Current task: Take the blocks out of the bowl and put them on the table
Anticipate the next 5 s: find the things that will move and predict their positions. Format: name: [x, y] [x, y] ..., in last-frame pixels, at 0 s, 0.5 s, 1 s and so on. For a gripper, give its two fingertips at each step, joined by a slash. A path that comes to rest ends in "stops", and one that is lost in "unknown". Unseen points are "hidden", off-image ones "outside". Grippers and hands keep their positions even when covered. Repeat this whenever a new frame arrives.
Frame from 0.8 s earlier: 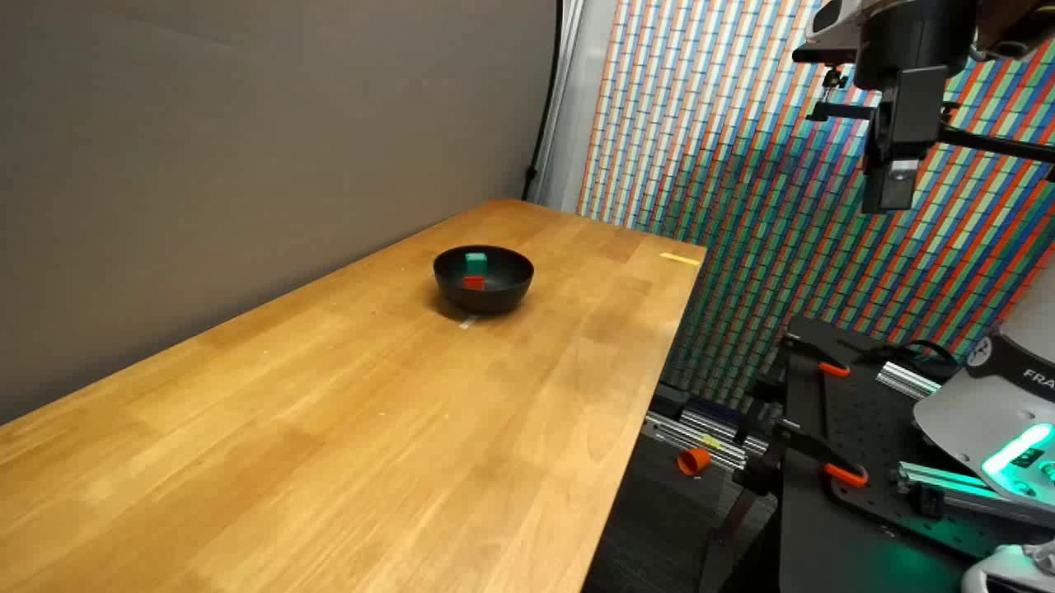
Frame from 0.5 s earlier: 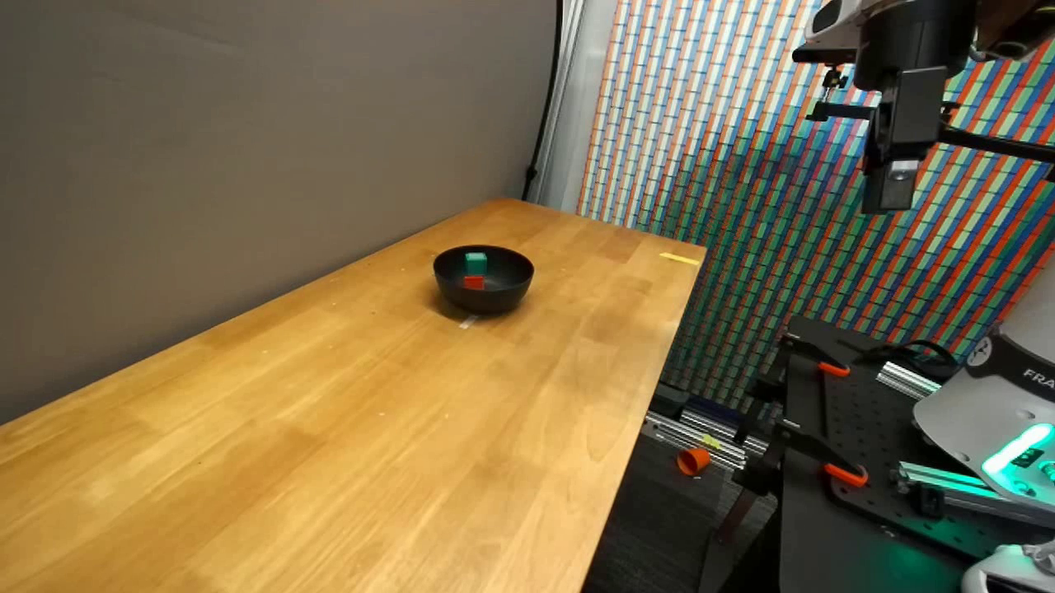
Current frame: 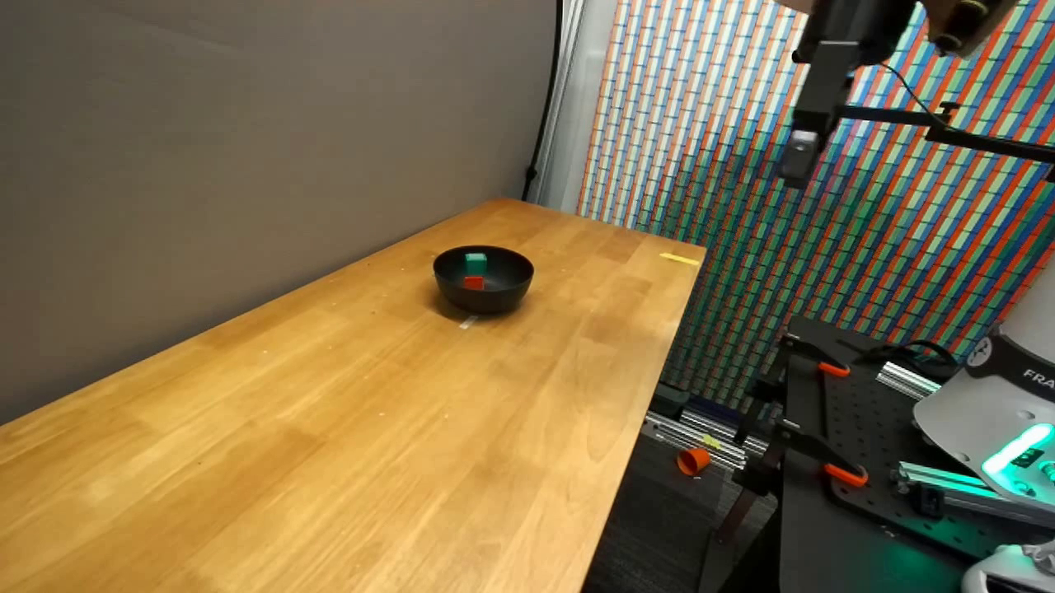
green block: [476, 264] [476, 264] [476, 264] [476, 264] [476, 264] [476, 264] [476, 264] [475, 264] [477, 264] [480, 264] [481, 241]
red block: [473, 287] [473, 287] [473, 287] [473, 287] [473, 287] [473, 287] [473, 287] [473, 287] [476, 286] [478, 284] [478, 260]
gripper: [794, 187]/[791, 180] [646, 164]/[616, 166] [586, 178]/[548, 187] [529, 224]/[489, 233] [495, 246]/[456, 257] [490, 256]/[452, 269] [486, 266]/[449, 279] [487, 270]/[450, 284] [488, 280]/[461, 290] [486, 283]/[467, 290] [488, 260]/[468, 265]

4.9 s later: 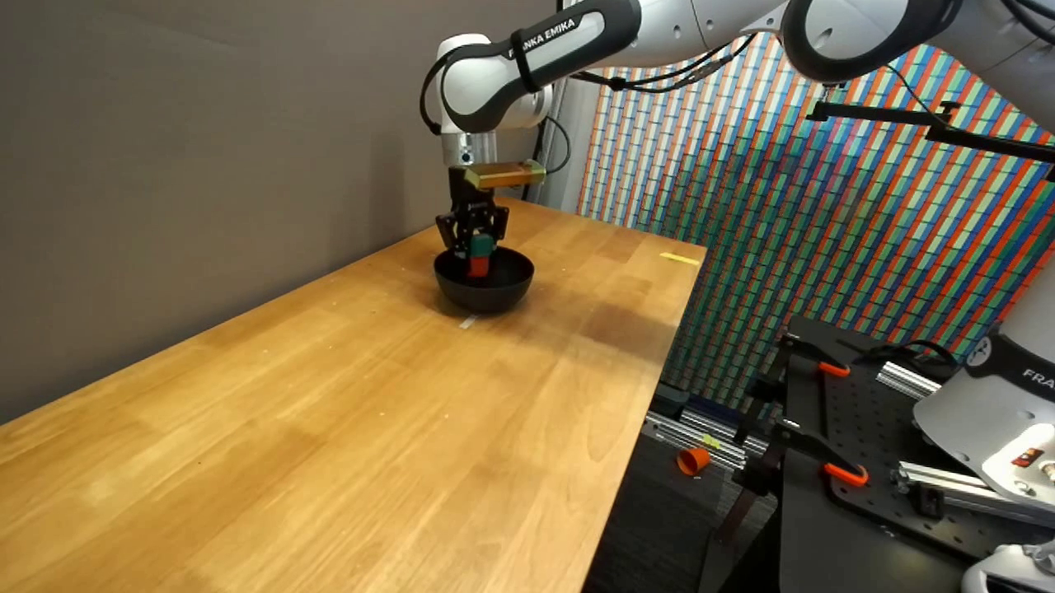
green block: [481, 245] [481, 210] [510, 217] [541, 226] [558, 232] [562, 235] [566, 238] [564, 256] [560, 280] [555, 292] [550, 296]
red block: [478, 265] [478, 230] [507, 236] [538, 245] [554, 250] [558, 253] [561, 256] [557, 263] [550, 272] stops
gripper: [488, 265]/[469, 270] [488, 230]/[467, 234] [516, 223]/[495, 227] [549, 244]/[527, 247] [570, 254]/[548, 256] [571, 257]/[549, 257] [573, 259]/[551, 259] [575, 261]/[552, 262] [577, 263]/[551, 263] [585, 261]/[546, 261] [580, 265]/[536, 266]

